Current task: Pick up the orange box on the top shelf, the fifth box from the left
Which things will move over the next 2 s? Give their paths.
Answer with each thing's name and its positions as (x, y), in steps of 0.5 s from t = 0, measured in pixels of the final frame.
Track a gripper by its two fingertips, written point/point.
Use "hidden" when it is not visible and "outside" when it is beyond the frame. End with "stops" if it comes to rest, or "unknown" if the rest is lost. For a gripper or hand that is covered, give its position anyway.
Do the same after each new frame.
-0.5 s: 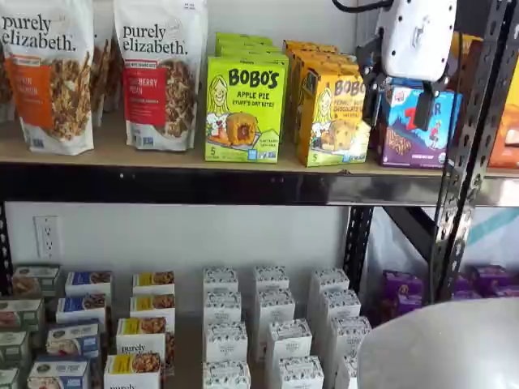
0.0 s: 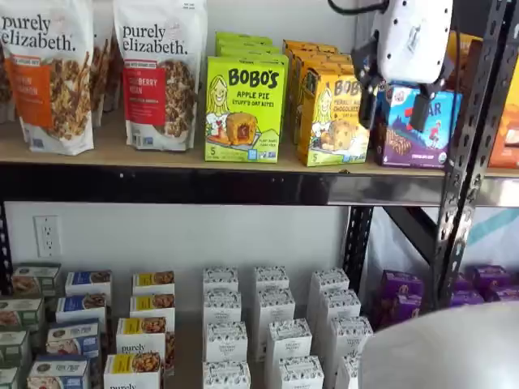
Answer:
white robot gripper with black fingers: (365, 127)/(417, 130) (354, 120)/(405, 122) (344, 103)/(395, 103) (335, 84)/(383, 86) (332, 70)/(378, 72)

